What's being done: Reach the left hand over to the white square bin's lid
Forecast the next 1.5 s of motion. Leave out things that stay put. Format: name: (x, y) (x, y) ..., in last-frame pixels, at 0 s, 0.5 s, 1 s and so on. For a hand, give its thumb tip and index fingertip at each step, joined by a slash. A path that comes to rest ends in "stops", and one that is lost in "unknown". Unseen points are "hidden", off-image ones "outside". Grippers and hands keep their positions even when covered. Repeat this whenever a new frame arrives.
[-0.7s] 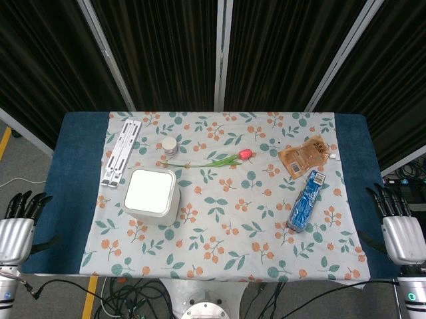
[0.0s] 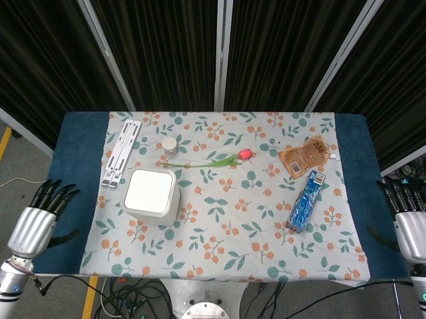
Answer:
left robot hand: (79, 231)/(80, 191) (119, 231)/(136, 196) (135, 234)/(157, 203) (140, 235)/(162, 205)

